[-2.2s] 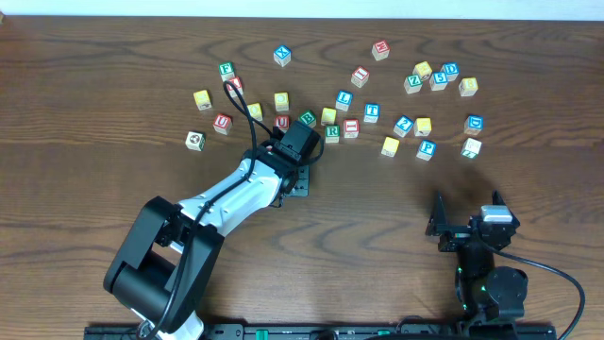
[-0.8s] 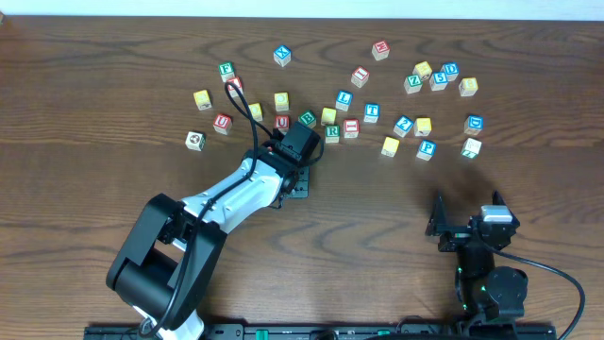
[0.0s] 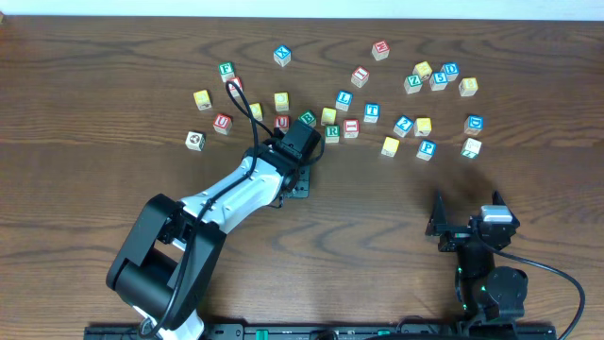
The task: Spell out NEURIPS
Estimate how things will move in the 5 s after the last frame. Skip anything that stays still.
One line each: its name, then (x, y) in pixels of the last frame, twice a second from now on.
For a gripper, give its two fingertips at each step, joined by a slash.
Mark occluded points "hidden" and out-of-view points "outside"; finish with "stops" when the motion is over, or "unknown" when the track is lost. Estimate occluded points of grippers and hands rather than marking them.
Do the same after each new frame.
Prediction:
robot's left gripper: (279, 183)/(294, 184) (280, 179)/(295, 180) (272, 161)/(291, 163) (219, 118)/(252, 117) (190, 98)/(225, 99) (205, 112)/(234, 121) (207, 102)/(235, 111) (208, 109)/(235, 118) (210, 116)/(236, 126) stops

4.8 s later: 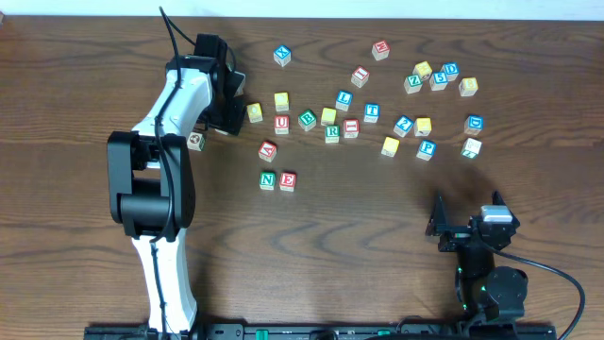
robot's left gripper: (211, 119)/(236, 128) (211, 118)/(236, 127) (213, 120)/(234, 127) (218, 121)/(229, 125) (218, 123)/(228, 126) (209, 80)/(222, 81) (276, 132)/(288, 135) (304, 172)/(315, 175) (326, 184)/(336, 187) (319, 181)/(329, 183) (306, 186)/(316, 189)

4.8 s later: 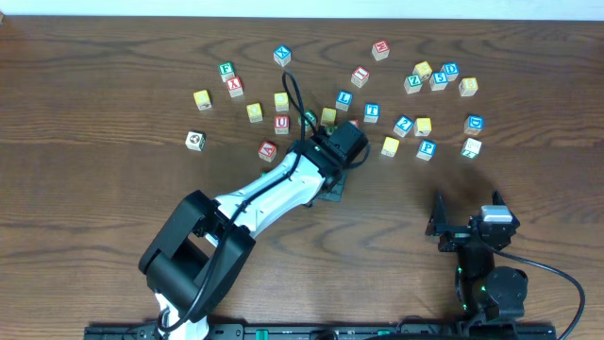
robot's left gripper: (311, 183)/(321, 185) (306, 182)/(316, 185) (304, 176)/(314, 178) (303, 174)/(313, 176) (300, 174)/(310, 175) (296, 177)/(307, 178) stops

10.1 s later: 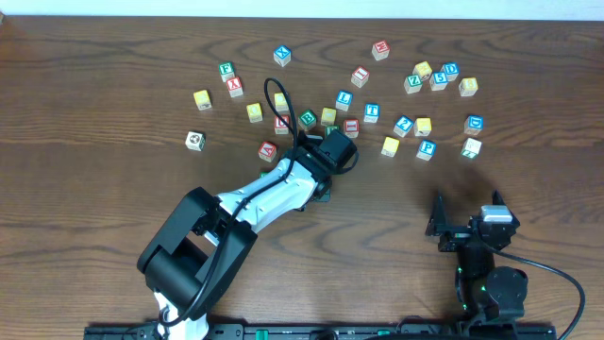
robot's left gripper: (292, 183)/(308, 185) (293, 176)/(310, 178) (275, 164)/(302, 167) (241, 173)/(282, 178) (234, 182)/(277, 187) (236, 180)/(278, 185) (235, 181)/(278, 185) (236, 180)/(278, 185) (232, 170)/(275, 172) (245, 164)/(284, 163) (238, 158)/(278, 159)

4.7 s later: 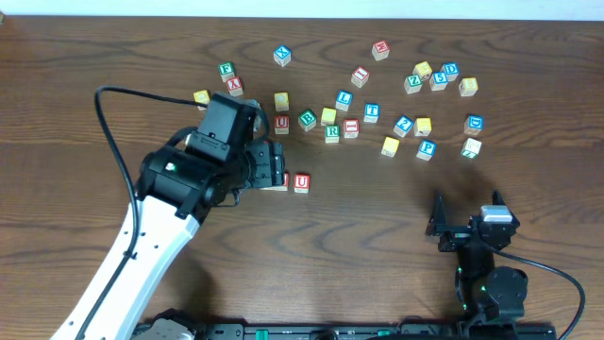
robot's left gripper: (243, 162)/(281, 161) (238, 152)/(280, 155) (242, 135)/(283, 137) (221, 128)/(262, 127) (214, 126)/(262, 127) (216, 128)/(263, 128) (255, 109)/(299, 110) (296, 124)/(339, 130) (307, 128)/(348, 131) (300, 133)/(340, 135) (302, 133)/(342, 135)

